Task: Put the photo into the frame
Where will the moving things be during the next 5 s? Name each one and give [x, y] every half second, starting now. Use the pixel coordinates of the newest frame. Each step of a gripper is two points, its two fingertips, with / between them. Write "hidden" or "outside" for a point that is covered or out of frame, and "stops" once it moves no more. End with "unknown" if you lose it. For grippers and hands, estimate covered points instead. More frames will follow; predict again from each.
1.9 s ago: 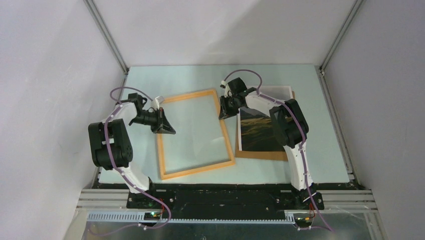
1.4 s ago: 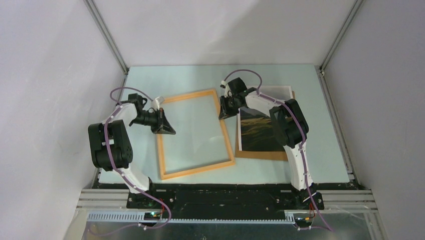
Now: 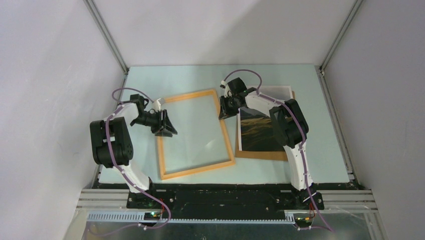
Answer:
robot's right gripper: [220, 119]/[223, 119] [220, 119]/[223, 119] [220, 119]/[223, 119] [220, 119]/[223, 119] [220, 119]/[222, 119] [220, 119]/[222, 119] [220, 119]/[222, 119] [220, 119]/[222, 119] [219, 119]/[224, 118] [218, 120]/[224, 118] [210, 120]/[216, 118]

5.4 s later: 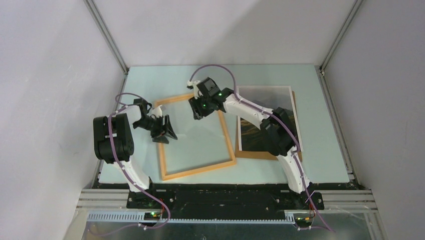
robot's left gripper: [169, 142]/[177, 139] [170, 142]/[178, 138] [170, 142]/[178, 138] [167, 142]/[177, 137] [160, 141]/[172, 137] [155, 139]/[168, 135] [155, 135]/[167, 132] [157, 134]/[168, 129] [158, 132]/[169, 127] [160, 120]/[171, 116] [157, 117]/[169, 111]
robot's right gripper: [195, 118]/[201, 115] [187, 129]/[192, 126] [187, 130]/[192, 127] [188, 131]/[193, 127] [189, 130]/[193, 127] [188, 131]/[194, 126] [198, 116]/[208, 110] [221, 129]/[231, 125] [219, 132]/[228, 128] [216, 135]/[224, 131] [212, 134]/[220, 131]

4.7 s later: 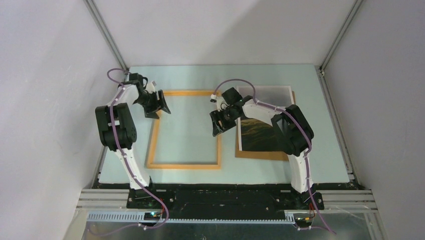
robot's left gripper: [159, 118]/[170, 113] [158, 112]/[169, 107] [185, 103]/[199, 103] [216, 93]/[229, 95] [223, 95]/[238, 96] [231, 102]/[245, 101] [234, 108]/[247, 106] [237, 111]/[251, 109] [237, 110]/[250, 109] [237, 110]/[250, 110] [236, 107]/[250, 108]
robot's right gripper: [214, 135]/[221, 132] [218, 128]/[228, 124] [252, 111]/[264, 109] [280, 112]/[294, 114] [288, 115]/[303, 118] [291, 123]/[305, 125] [290, 125]/[303, 127] [285, 125]/[297, 127] stops

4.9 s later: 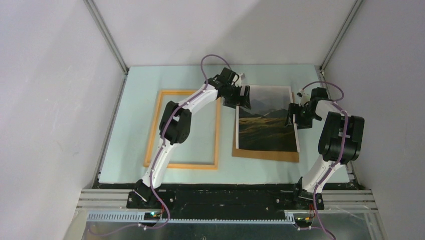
landscape photo: [266, 118] [266, 117] [266, 117] [266, 117] [266, 117] [266, 117] [266, 117] [266, 117] [266, 116] [263, 115] [254, 111]
robot's left gripper: [237, 108]/[250, 109] [231, 104]/[245, 102] [232, 103]/[246, 101] [234, 104]/[247, 101] [235, 105]/[248, 102] [236, 106]/[249, 102] [237, 105]/[249, 102] [239, 103]/[251, 101] [243, 105]/[254, 104] [247, 105]/[250, 105] [245, 106]/[245, 106]
robot's right gripper: [285, 126]/[296, 128] [283, 125]/[296, 126] [284, 118]/[298, 118] [277, 114]/[289, 114] [269, 115]/[281, 116] [264, 116]/[276, 116] [262, 117]/[273, 117] [262, 118]/[273, 118] [262, 118]/[273, 118] [263, 117]/[273, 118] [263, 114]/[275, 115]

